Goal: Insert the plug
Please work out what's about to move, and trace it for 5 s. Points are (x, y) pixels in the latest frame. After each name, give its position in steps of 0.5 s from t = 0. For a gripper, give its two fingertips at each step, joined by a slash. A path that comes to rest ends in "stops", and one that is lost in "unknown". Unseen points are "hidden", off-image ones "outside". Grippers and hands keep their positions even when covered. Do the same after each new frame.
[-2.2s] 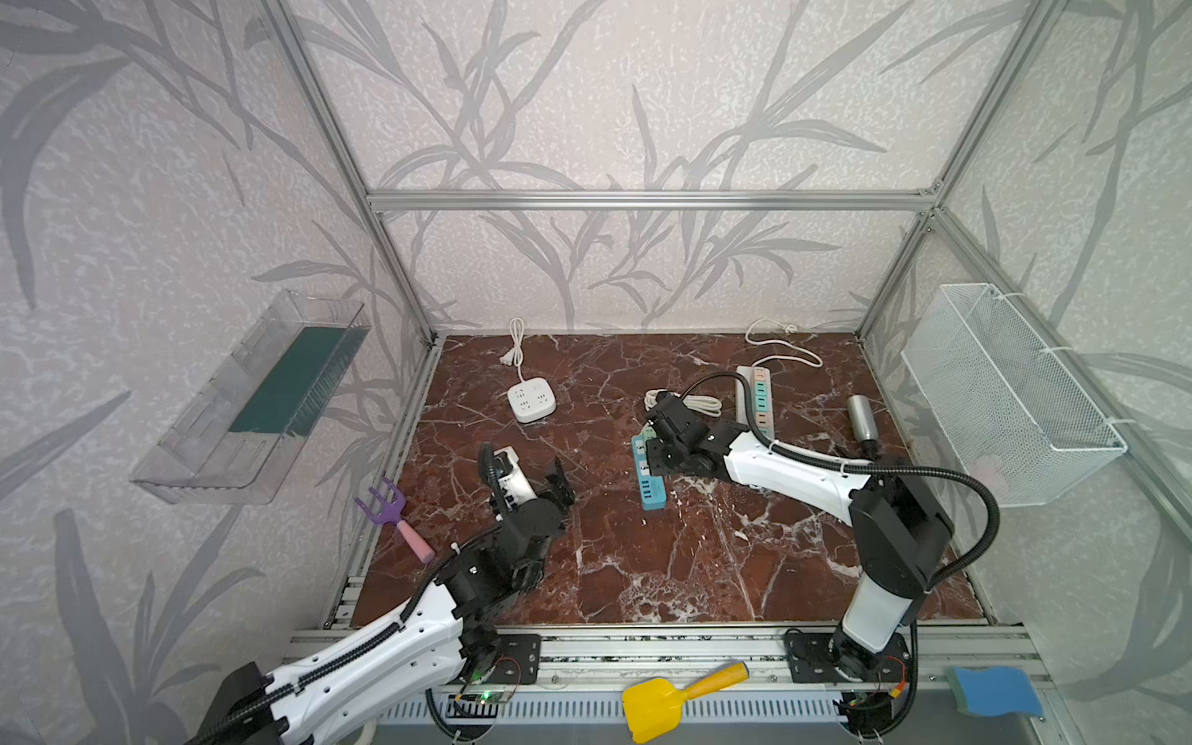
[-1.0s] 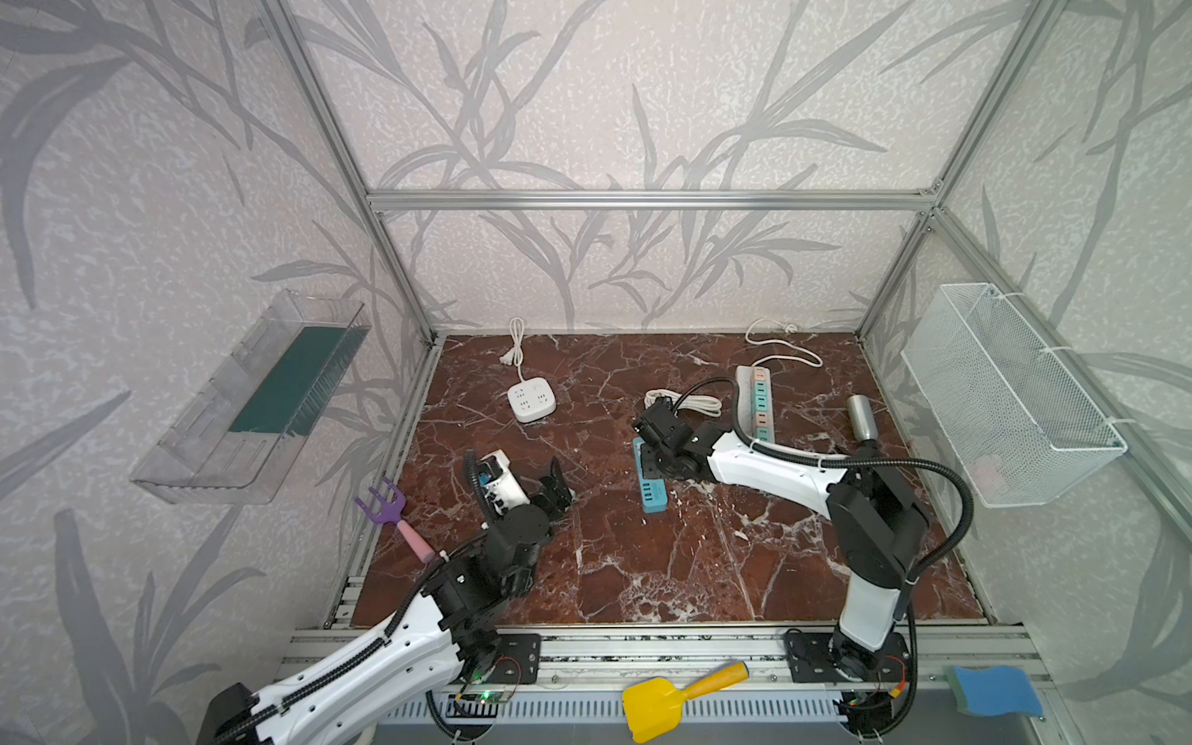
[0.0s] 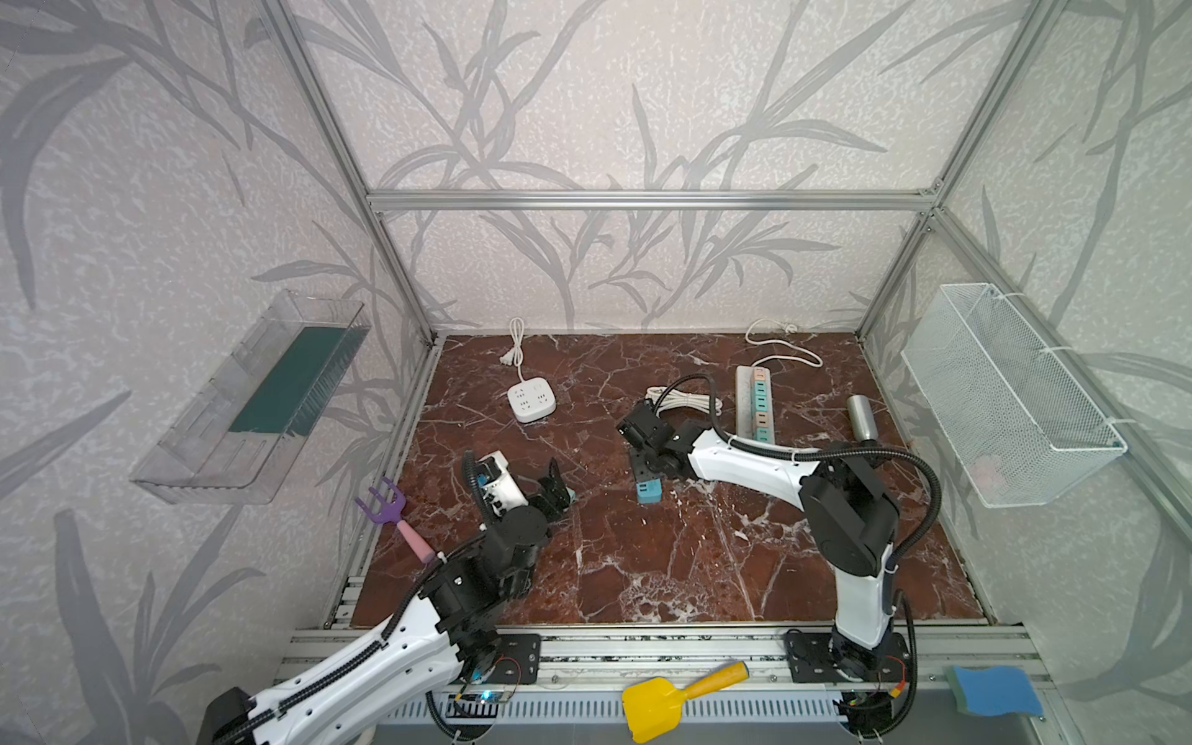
white square power socket: (531, 399) (531, 399) (531, 399) (531, 399) (531, 399) (531, 399) (531, 399) hidden (531, 399) (532, 405) (550, 441)
blue power strip with green plugs: (644, 466) (644, 466) (644, 466) (644, 466) (645, 465) (651, 455) (667, 430) stops
robot's left gripper: (517, 475)/(553, 460) (515, 474)/(552, 460) (510, 472)/(547, 457) (508, 461)/(547, 447) (508, 450)/(549, 436) (507, 449)/(549, 436) (504, 435)/(547, 420) (492, 387)/(534, 370) (503, 370)/(535, 358) (513, 387)/(543, 377) (513, 438)/(540, 424)
robot's right gripper: (636, 463)/(664, 457) (645, 438)/(671, 432) (648, 445)/(673, 439) (627, 484)/(669, 465) (635, 503)/(672, 489) (651, 477)/(672, 471) (664, 444)/(686, 439) (661, 425)/(700, 414) (680, 459)/(718, 445) stops

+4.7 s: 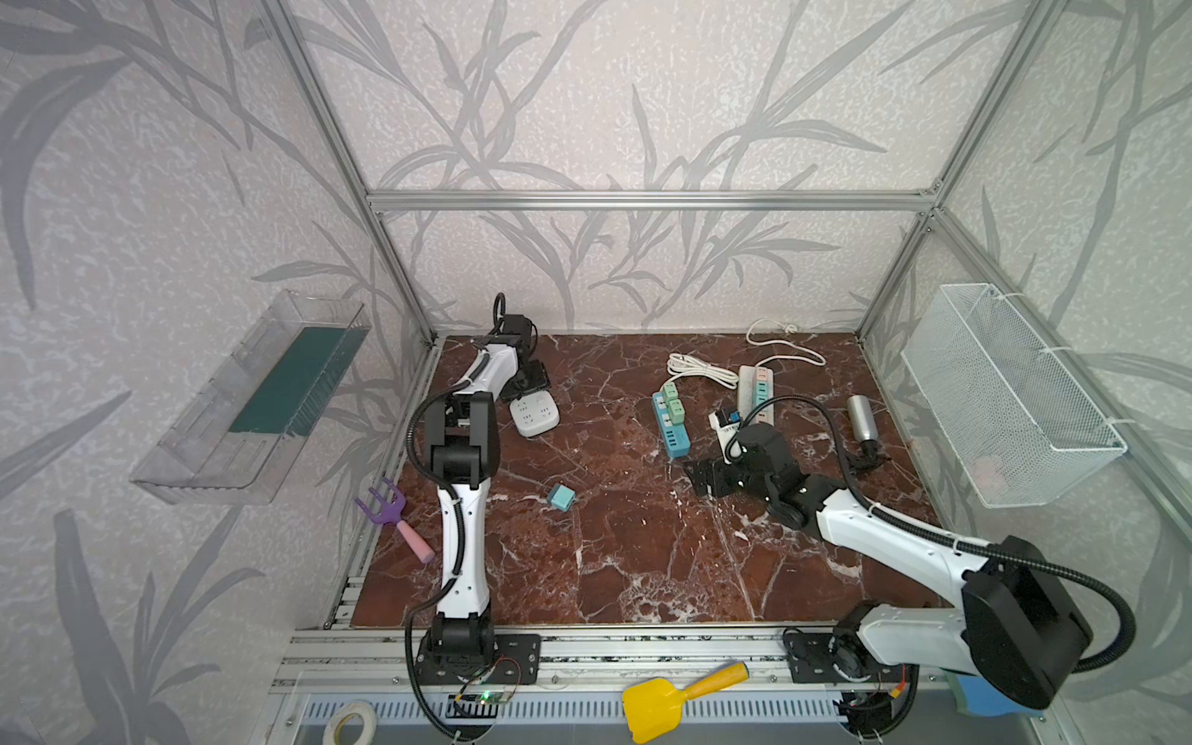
teal plug adapter: (563, 497) (570, 508) (574, 516) (575, 518) (575, 518) (575, 518) (575, 518) (575, 518) hidden hidden hidden
white square power socket: (534, 413) (558, 454) (579, 479) (592, 478) (596, 474) (612, 458) (621, 441) stops
robot's left gripper: (515, 396)/(543, 387) (522, 456)/(549, 440) (558, 468)/(584, 447) (553, 468)/(586, 452) (578, 497)/(614, 485) (606, 485)/(639, 474) (627, 454)/(659, 447) (567, 499)/(610, 498) (559, 516)/(602, 514) (570, 524)/(612, 521) (587, 518)/(630, 516)

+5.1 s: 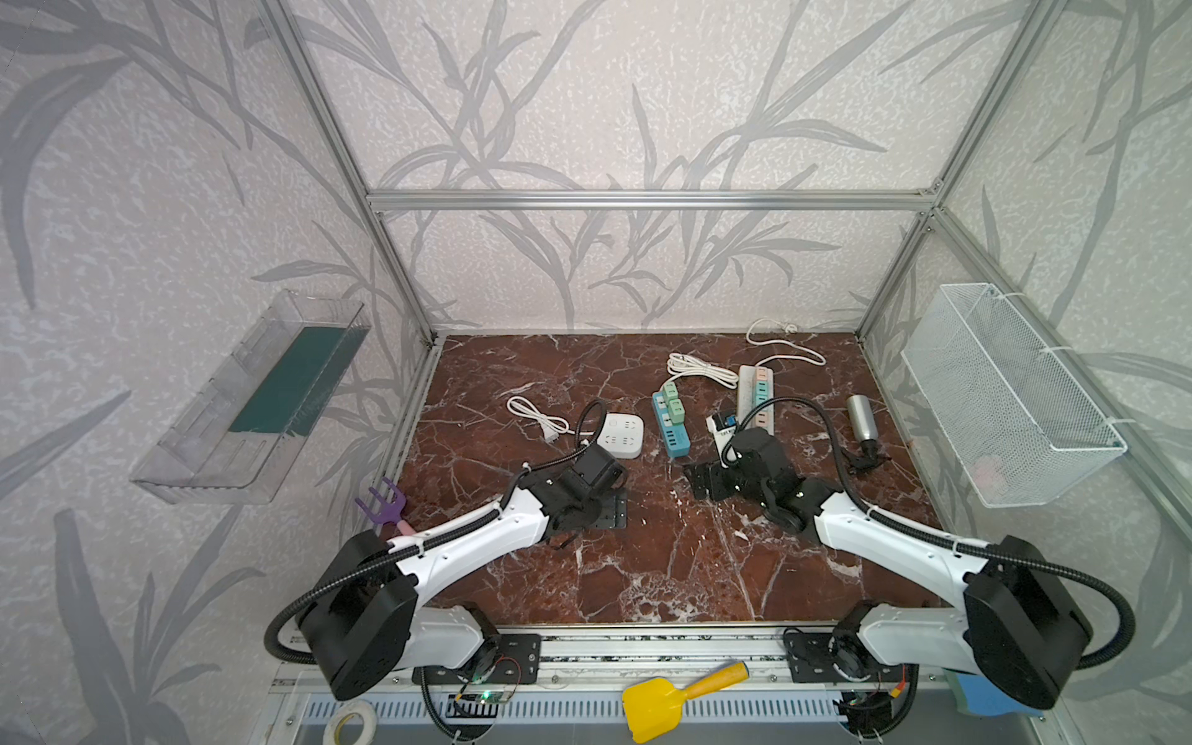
teal plug adapter: hidden (592, 518) hidden hidden hidden hidden hidden (654, 454) (653, 456) (655, 456) (656, 447)
robot's left gripper: (579, 510)/(622, 509) (568, 501)/(608, 512) (576, 517)/(607, 526) (579, 522)/(602, 528) (580, 519)/(604, 525) (588, 515)/(605, 520) (625, 471)/(641, 479) (649, 452)/(664, 464) (649, 453)/(665, 465) (648, 456)/(663, 468) (629, 441)/(663, 462)
robot's right gripper: (684, 468)/(721, 455) (691, 463)/(723, 454) (690, 463)/(722, 454) (690, 464)/(721, 455) (690, 465)/(721, 456) (690, 465)/(719, 456) (676, 450)/(703, 439) (659, 441)/(679, 433) (651, 453)/(664, 447) (645, 458)/(656, 454) (651, 449)/(661, 445)

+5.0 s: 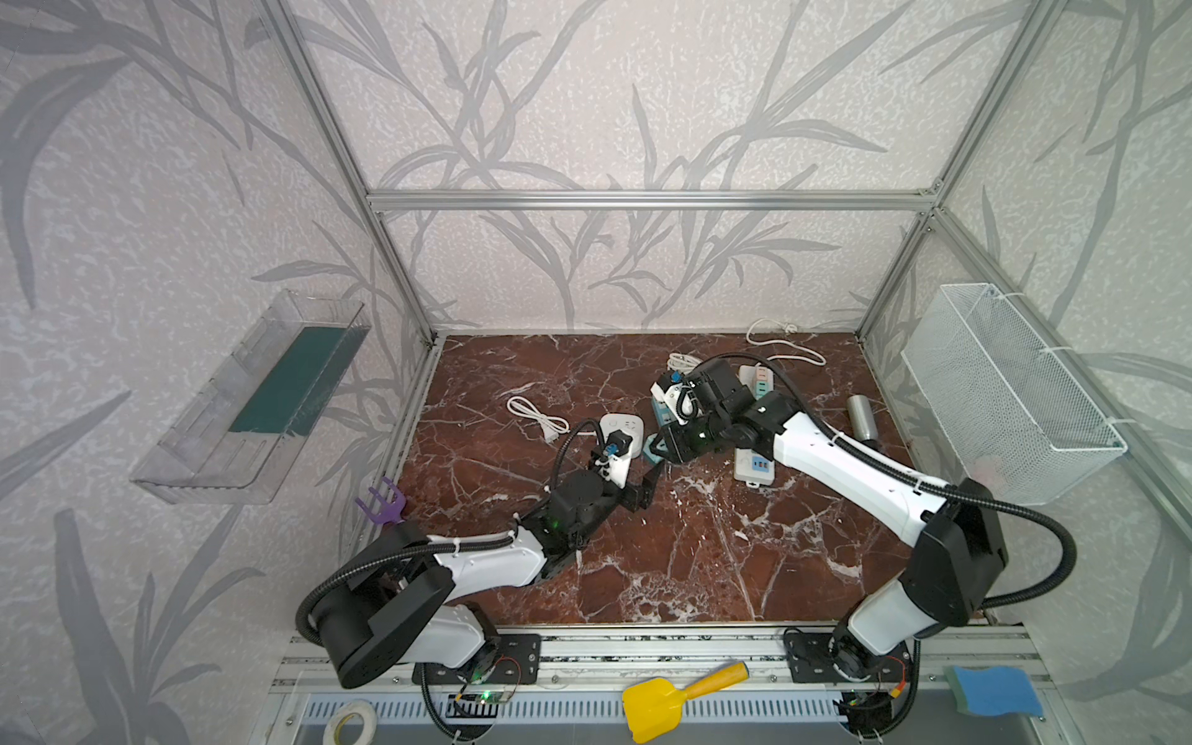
teal plug adapter: (656, 447) (687, 423) (692, 427) (692, 428) (676, 439) (661, 449) hidden hidden hidden hidden hidden
white square power socket: (620, 436) (620, 436) (620, 436) (620, 451) (625, 465) (629, 469) (628, 469) (628, 469) (626, 469) (620, 466) (616, 461)
robot's left gripper: (629, 441)/(663, 462) (559, 397)/(584, 387) (581, 417)/(591, 411) (573, 448)/(581, 442) (575, 476)/(588, 467) (546, 408)/(571, 389) stops
robot's right gripper: (651, 449)/(661, 445) (678, 425)/(689, 420) (687, 430)/(699, 425) (690, 432)/(702, 427) (669, 443)/(681, 439) (645, 460)/(656, 454) (638, 460)/(649, 455) (637, 461)/(647, 456) (634, 465)/(645, 459) (627, 462)/(638, 456) (622, 457)/(633, 451)

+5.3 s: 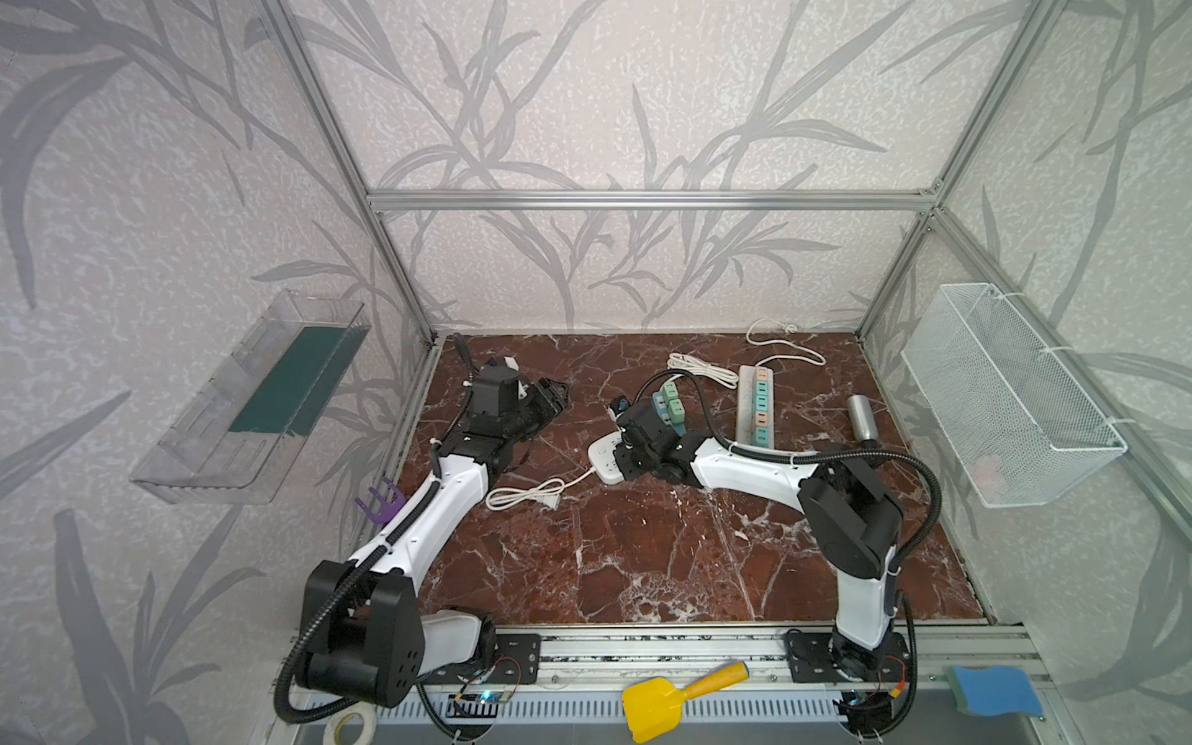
robot's left gripper: (548, 404)/(567, 387) (547, 403)/(566, 386) (543, 403)/(562, 385) (536, 402)/(554, 384) (537, 401)/(555, 383) (536, 399)/(553, 381) stops
robot's right gripper: (620, 457)/(630, 451) (612, 453)/(622, 448) (609, 453)/(620, 447) (606, 454)/(617, 448) (614, 470)/(630, 461) (621, 469)/(640, 457) (604, 422)/(624, 412) (609, 436)/(627, 426) (606, 438)/(624, 428) (607, 424)/(625, 415) (605, 425)/(621, 417)

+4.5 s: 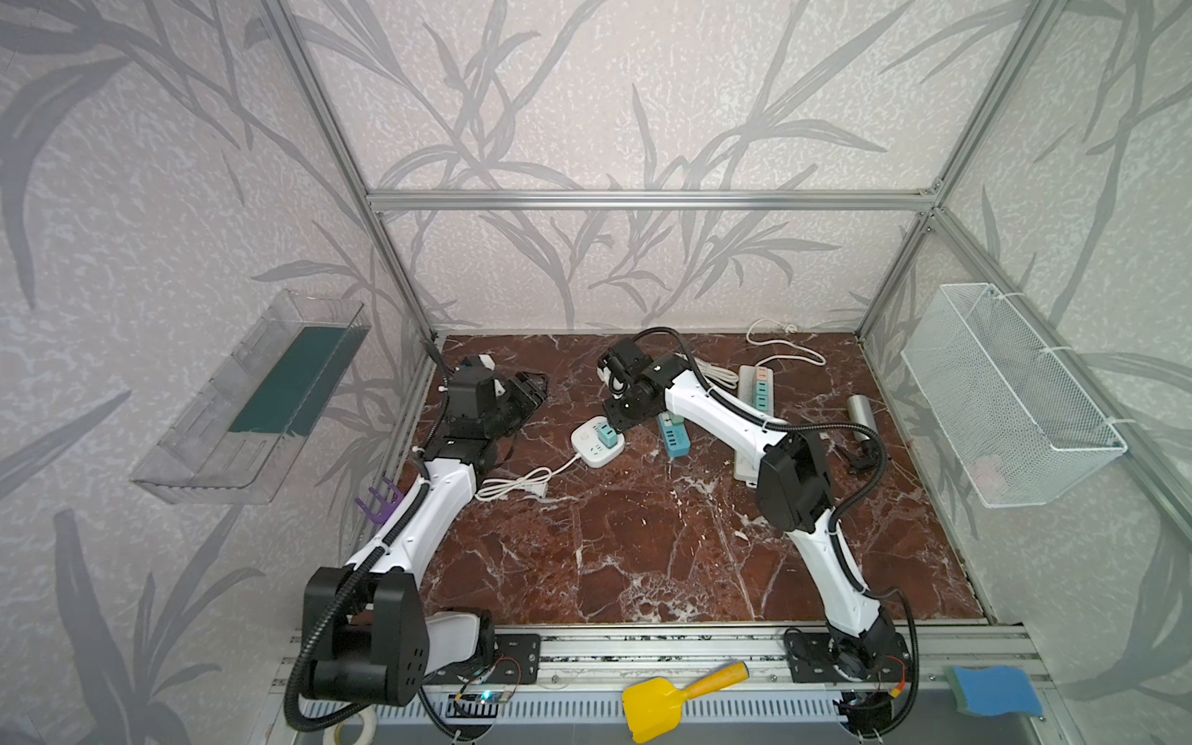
robot's left gripper: (530, 396)/(546, 377) (530, 396)/(545, 377) (528, 396)/(544, 377) (529, 397)/(545, 378) (528, 399)/(546, 381) (537, 377)/(583, 370) (480, 445)/(530, 438) (466, 449)/(514, 442) (468, 430)/(514, 424) stops
robot's right gripper: (607, 424)/(625, 415) (605, 425)/(621, 417) (608, 429)/(618, 423) (607, 429)/(619, 423) (652, 409)/(674, 401) (728, 422)/(777, 410) (796, 418)/(849, 423) (784, 441)/(832, 443) (774, 438)/(821, 436) stops

